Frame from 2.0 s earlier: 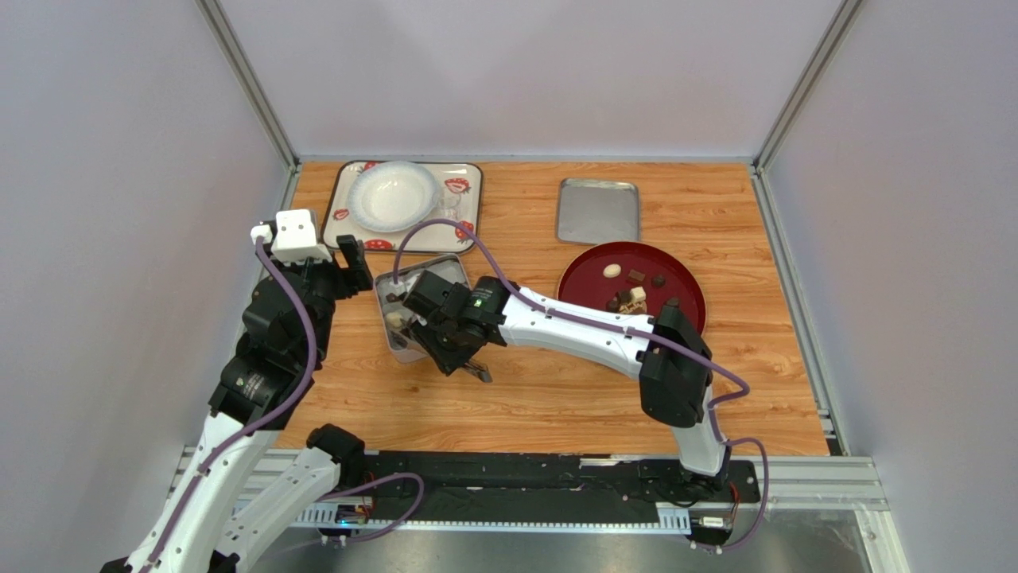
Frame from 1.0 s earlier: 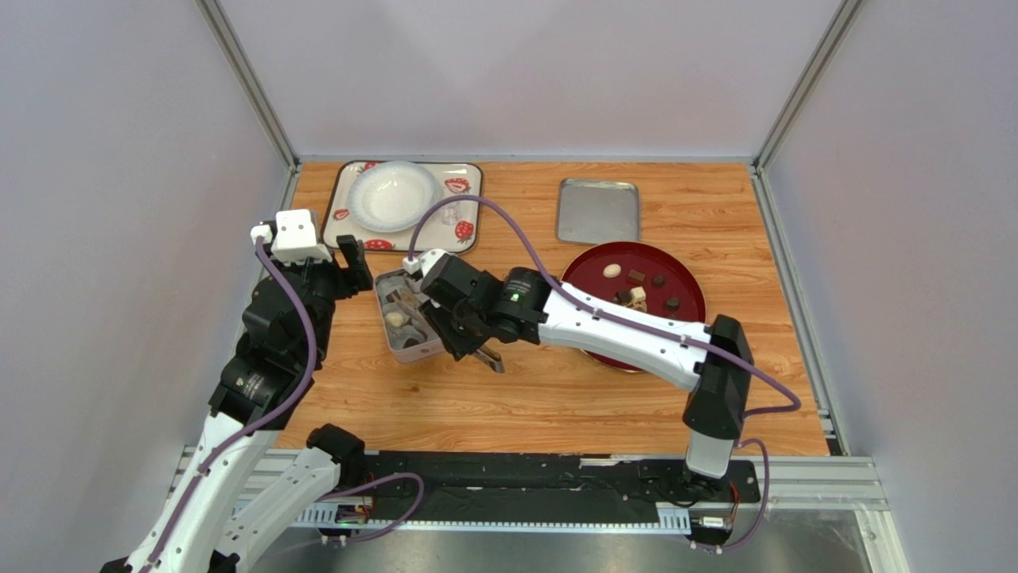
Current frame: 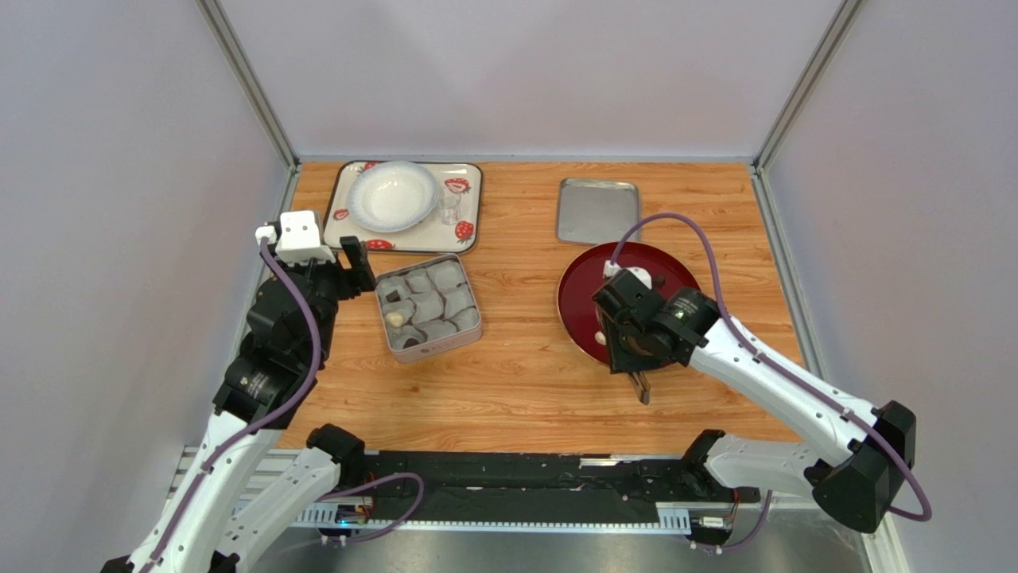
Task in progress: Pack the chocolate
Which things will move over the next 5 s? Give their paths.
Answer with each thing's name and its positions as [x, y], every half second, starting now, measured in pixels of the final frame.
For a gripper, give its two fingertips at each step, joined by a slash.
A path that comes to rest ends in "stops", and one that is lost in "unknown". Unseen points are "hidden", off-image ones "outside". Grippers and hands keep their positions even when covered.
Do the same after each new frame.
metal tongs: [627, 353] [639, 364] [633, 359] [629, 358] [630, 366] [634, 362] [640, 358] [641, 357] [641, 358] [641, 357] [611, 331]
robot's left gripper: [316, 246]/[363, 241] [305, 229]/[352, 221] [304, 220]/[351, 209] stops
robot's right gripper: [616, 366]/[629, 365] [630, 382]/[646, 381] [622, 377]/[639, 379] [615, 374]/[631, 377] [620, 376]/[636, 380] [627, 377]/[643, 379] [633, 377]/[650, 378] [637, 376]/[654, 376] [633, 381]/[649, 381] [638, 377]/[648, 377] [609, 342]/[618, 340]

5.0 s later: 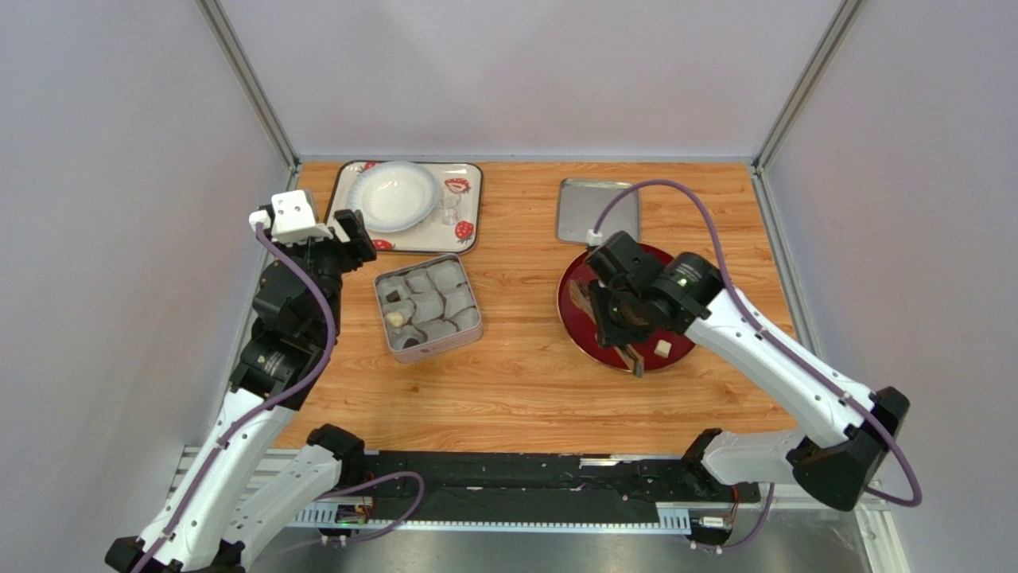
metal tongs: [608, 328] [508, 326] [476, 339] [476, 341] [474, 339] [521, 316] [614, 329] [647, 331] stops
brown square chocolate: [576, 290] [462, 299] [427, 324] [431, 329] [439, 331] stops
robot's right gripper: [603, 341]/[613, 339] [511, 337]/[518, 332] [481, 351]/[486, 344] [478, 355]/[486, 345] [479, 354]/[487, 344] [511, 323]/[518, 318] [611, 349]/[620, 348] [638, 349]/[651, 352] [632, 341]/[647, 346] stops

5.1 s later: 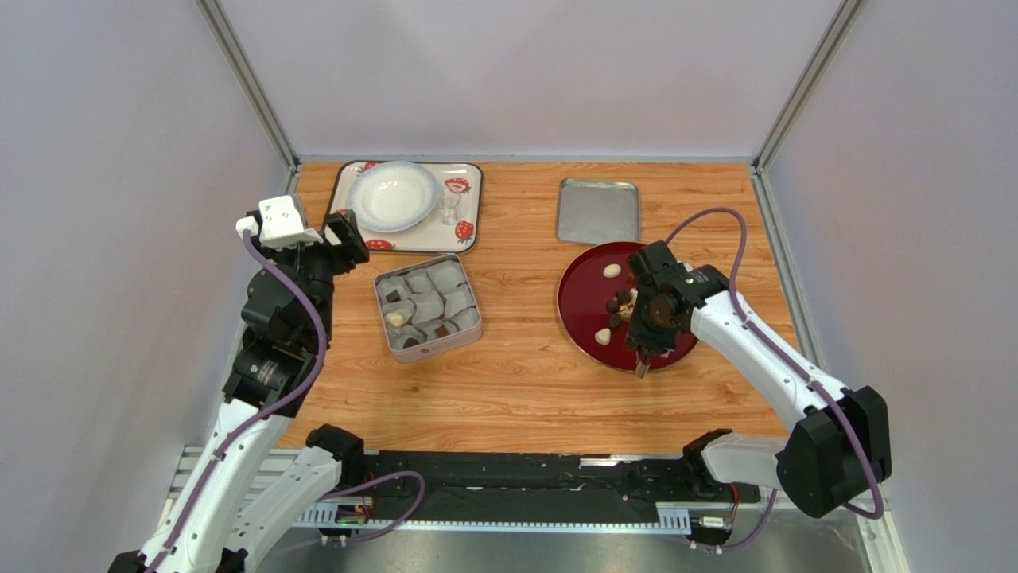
metal tongs: [647, 329] [600, 317] [520, 320] [499, 327] [504, 331] [508, 325] [513, 310] [593, 319] [629, 337] [629, 349] [628, 351]
brown square chocolate: hidden [580, 277] [475, 286] [447, 305] [455, 312] [460, 321] stops
robot's right gripper: [633, 346]/[642, 349] [594, 327]/[602, 326] [515, 329]/[522, 324] [502, 339]/[507, 333] [507, 342]/[514, 334] [506, 345]/[516, 334] [513, 322]/[522, 313] [591, 329]/[600, 326] [626, 358]/[639, 358] [618, 360]/[637, 362] [619, 363]/[630, 364]

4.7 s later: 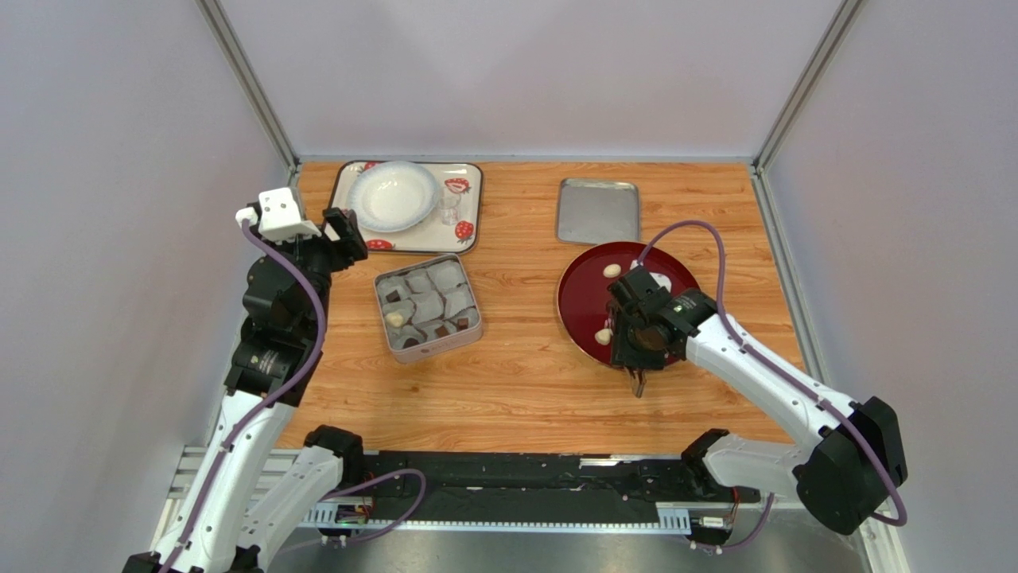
metal tongs: [628, 352] [628, 350] [591, 316] [509, 318] [469, 323] [464, 324] [469, 316] [517, 309] [610, 327] [656, 341] [656, 356]
dark leaf-shaped chocolate: [614, 320] [614, 320] [558, 276] [467, 289] [426, 300] [426, 308] stops
robot's left gripper: [306, 220]/[350, 210] [307, 219]/[350, 210] [313, 218]/[356, 210] [315, 218]/[358, 210] [315, 218]/[358, 210] [314, 218]/[357, 210] [313, 218]/[357, 210] [315, 218]/[358, 211] [325, 218]/[368, 213] stops
robot's right gripper: [617, 363]/[634, 365] [621, 362]/[631, 363] [586, 327]/[595, 324] [493, 321]/[500, 316] [469, 338]/[476, 333] [463, 338]/[474, 329] [463, 333]/[472, 327] [510, 315]/[518, 311] [613, 336]/[623, 337] [646, 358]/[658, 360] [642, 370]/[661, 373]

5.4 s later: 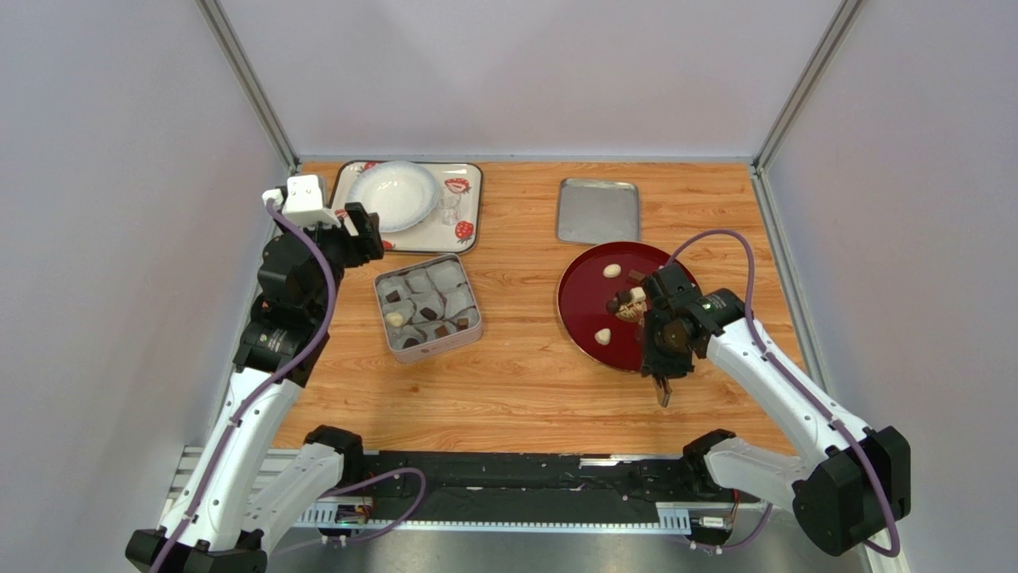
metal tongs: [655, 360] [646, 347] [565, 325] [508, 319] [491, 318] [486, 316] [485, 315] [490, 309] [534, 297] [609, 318] [631, 330]
dark round chocolate: hidden [631, 309] [531, 286] [468, 286] [454, 289] stops
robot's right gripper: [647, 373]/[656, 375] [637, 359]/[644, 359] [556, 330]/[563, 328] [503, 329]/[509, 326] [491, 332]/[497, 329] [485, 329]/[493, 325] [480, 329]/[494, 322] [478, 326]/[494, 318] [532, 305]/[549, 299] [614, 340]/[632, 337] [624, 347]/[642, 346]

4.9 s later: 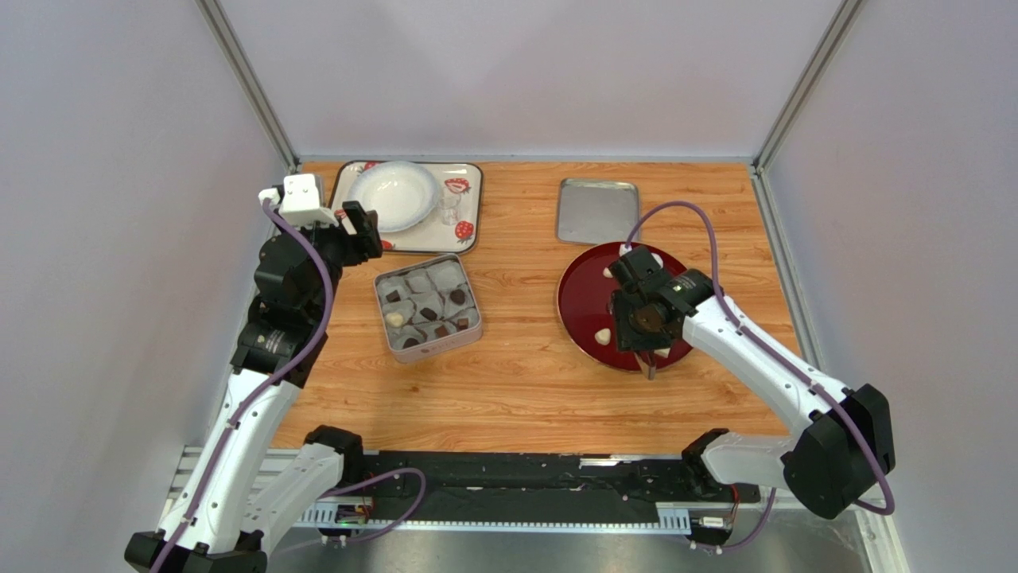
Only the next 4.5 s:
metal tongs: [631, 329] [630, 331] [627, 333] [606, 320] [540, 298] [468, 305] [454, 304] [452, 301] [451, 299] [485, 292]
small dark chocolate: [612, 304] [612, 304] [612, 304] [586, 286] [509, 263] [432, 278] [416, 280] stops
robot's right gripper: [625, 348]/[643, 346] [621, 348]/[638, 347] [621, 348]/[632, 347] [603, 326]/[613, 325] [537, 309]/[546, 305] [467, 313]/[475, 308] [457, 314]/[465, 309] [452, 312]/[463, 305] [450, 311]/[463, 302] [467, 302]/[476, 297]

